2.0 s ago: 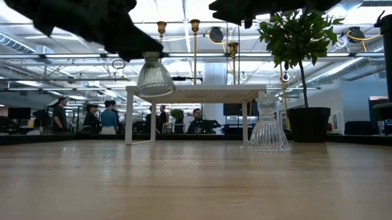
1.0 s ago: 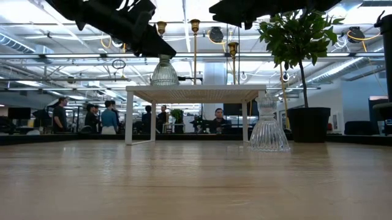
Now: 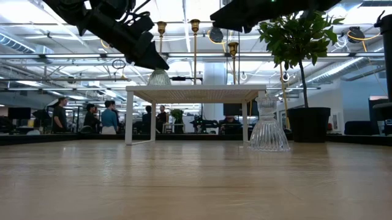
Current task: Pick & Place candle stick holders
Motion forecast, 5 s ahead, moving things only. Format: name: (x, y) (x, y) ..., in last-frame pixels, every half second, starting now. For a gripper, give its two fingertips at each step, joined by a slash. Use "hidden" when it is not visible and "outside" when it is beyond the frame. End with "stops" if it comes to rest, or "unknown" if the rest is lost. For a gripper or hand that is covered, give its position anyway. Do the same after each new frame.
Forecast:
clear glass candlestick holder: (268, 124) (268, 124) (268, 124) (268, 124) (268, 124) (268, 124) (268, 124) (267, 118) (237, 57) (205, 42) (194, 50)
robot's left gripper: (163, 69)/(169, 68) (160, 72)/(166, 72) (161, 72)/(166, 72) (155, 62)/(160, 64) (148, 34)/(150, 31) (147, 25)/(148, 21) stops
robot's right gripper: (210, 18)/(212, 25) (218, 28)/(217, 37) (233, 40)/(228, 52) (246, 60)/(239, 72) (265, 88)/(256, 97) (273, 94)/(262, 102) (264, 111)/(257, 116) (259, 109)/(256, 112) (237, 37)/(232, 46) (186, 11)/(186, 17) (191, 44)/(193, 47)

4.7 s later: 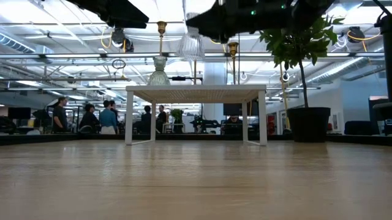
clear glass candlestick holder: (192, 37) (196, 59) (195, 68) stops
robot's right gripper: (186, 23)/(188, 28) (191, 51)/(193, 55) (189, 59)/(192, 62) (188, 61)/(192, 65) (187, 60)/(193, 65) (186, 45)/(192, 50) (202, 25)/(203, 31) outside/(261, 13) outside/(331, 23) outside outside

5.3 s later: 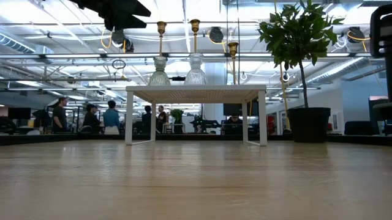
pink glass candlestick holder: hidden hidden hidden (305, 92) (275, 64) (252, 51) (245, 62) (238, 69) stops
robot's right gripper: outside outside outside (362, 77)/(326, 84) (253, 40)/(245, 49) (228, 25)/(230, 29) (225, 54)/(229, 56) (223, 62)/(227, 64) (221, 61)/(225, 64) (223, 63)/(227, 65) (224, 54)/(229, 57)

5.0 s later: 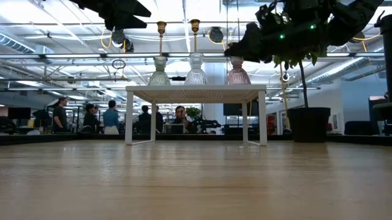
robot's left gripper: (147, 25)/(150, 15) (141, 9)/outside (110, 3)/(110, 3) (109, 37)/(109, 36) (105, 40)/(105, 40) (102, 49)/(102, 49) (102, 52)/(102, 51) (102, 62)/(101, 61) (101, 66)/(100, 65) stops
robot's right gripper: (224, 54)/(229, 57) (233, 12)/(236, 21) (260, 9)/(258, 13) (273, 34)/(273, 34) (290, 46)/(290, 46) (296, 46)/(296, 46) (297, 48)/(297, 48) (298, 54)/(298, 54) (297, 74)/(297, 74) stops

